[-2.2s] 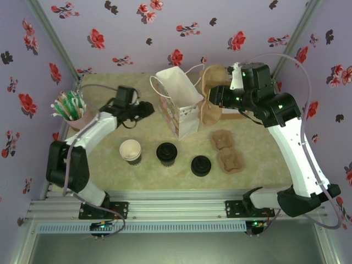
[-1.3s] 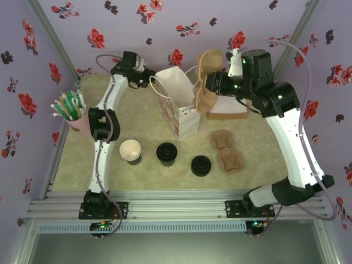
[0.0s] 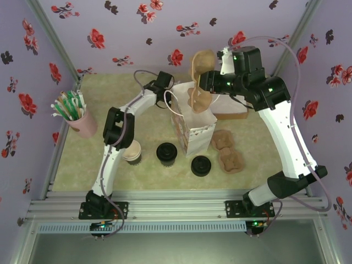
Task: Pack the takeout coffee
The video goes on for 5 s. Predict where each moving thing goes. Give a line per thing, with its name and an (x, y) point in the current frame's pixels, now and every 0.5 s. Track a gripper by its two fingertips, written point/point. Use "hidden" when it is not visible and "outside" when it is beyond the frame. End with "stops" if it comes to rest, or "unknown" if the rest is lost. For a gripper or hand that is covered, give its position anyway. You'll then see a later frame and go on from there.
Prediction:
brown pulp cup carrier: (201, 81) (198, 95) (197, 102) (196, 108) (195, 113) (194, 116) (194, 118) hidden hidden (192, 124) (191, 124)
robot's left gripper: (187, 105)/(190, 104) (186, 109)/(188, 107) (183, 107)/(187, 105) (182, 106)/(185, 105) (179, 105)/(183, 103) (179, 105)/(182, 103) (175, 103)/(178, 101) (174, 105)/(177, 103) (173, 103)/(176, 101) (170, 102)/(174, 99) (163, 96)/(169, 91)
robot's right gripper: (200, 81)/(206, 82) (196, 94)/(202, 95) (194, 103)/(201, 103) (192, 108)/(198, 107) (190, 112)/(196, 111) (189, 117)/(195, 115) (188, 120)/(194, 119) (188, 125)/(193, 124) (187, 130)/(194, 128) (186, 130)/(196, 127) (184, 122)/(200, 118)

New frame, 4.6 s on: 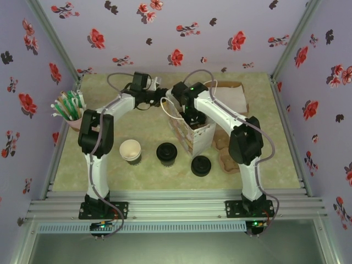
brown pulp cup carrier: (192, 124) (191, 124) (191, 124) (191, 124) (191, 124) (190, 123) (188, 121) (187, 118) stops
white patterned paper bag: (191, 120) (191, 120) (192, 120) (192, 119) (191, 119) (191, 118) (188, 116) stops
robot's left gripper: (169, 100)/(173, 97) (162, 95)/(168, 89) (146, 89)/(156, 80) (132, 101)/(144, 94) (147, 119)/(161, 116) (147, 123)/(162, 120) (147, 125)/(162, 122) (143, 124)/(158, 122) (138, 124)/(153, 122) (130, 127)/(144, 120) (124, 130)/(136, 122)
robot's right gripper: (185, 129)/(196, 126) (184, 119)/(200, 115) (184, 108)/(206, 104) (199, 122)/(221, 118) (212, 136)/(233, 135) (207, 141)/(214, 141) (202, 134)/(209, 133) (200, 136)/(219, 136) (207, 141)/(227, 142) (187, 152)/(204, 145) (168, 155)/(183, 144)

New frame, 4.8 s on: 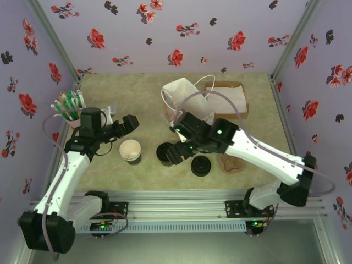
robot's right gripper: (173, 155)/(189, 144) (162, 155)/(177, 143) (160, 154)/(174, 141) (161, 155)/(174, 143) (160, 155)/(174, 142) (160, 156)/(173, 144) (159, 158)/(172, 146) (161, 158)/(173, 145) (160, 156)/(174, 143) (158, 154)/(172, 143) (158, 154)/(172, 142)

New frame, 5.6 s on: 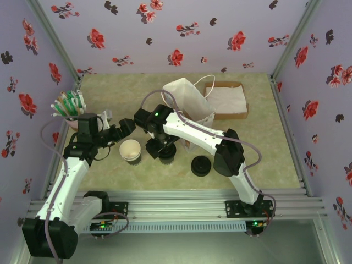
coffee cup with black lid: (166, 152) (166, 152) (166, 152) (167, 152) (171, 145) (175, 136) (181, 117) (199, 101) (198, 105) (196, 110) (196, 114)
robot's left gripper: (123, 133)/(135, 124) (123, 133)/(135, 124) (123, 133)/(135, 124) (123, 133)/(135, 124) (126, 119)/(137, 109) (134, 93)/(144, 85) (147, 88)/(158, 81) (154, 91)/(165, 85) (158, 93)/(169, 88) (161, 95)/(172, 91) (163, 98)/(174, 94)
robot's right gripper: (158, 154)/(172, 143) (159, 154)/(173, 143) (159, 154)/(173, 144) (161, 153)/(173, 144) (163, 148)/(176, 139) (172, 140)/(187, 130) (181, 120)/(198, 110) (196, 103)/(213, 97) (191, 104)/(207, 99) (189, 110)/(204, 104) (189, 116)/(204, 111)

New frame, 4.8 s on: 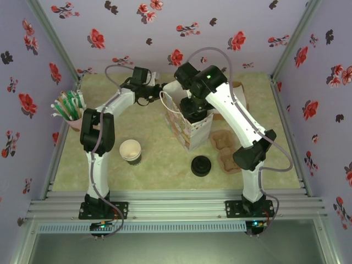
white patterned paper bag: (188, 116) (189, 119) (191, 122) (191, 124) stops
coffee cup with black lid: (196, 113) (197, 117) (199, 121) (199, 124) (199, 127) stops
robot's left gripper: (162, 97)/(173, 92) (166, 103)/(176, 99) (168, 108)/(178, 104) (170, 110)/(180, 107) (169, 111)/(179, 107) (168, 109)/(178, 105) (167, 108)/(177, 104) (164, 106)/(175, 102) (158, 107)/(170, 102) (149, 107)/(159, 102) (160, 121)/(169, 117)
robot's right gripper: (189, 114)/(204, 108) (190, 119)/(204, 113) (192, 123)/(206, 118) (194, 128)/(207, 123) (193, 130)/(206, 124) (192, 131)/(205, 125) (192, 131)/(205, 125) stops

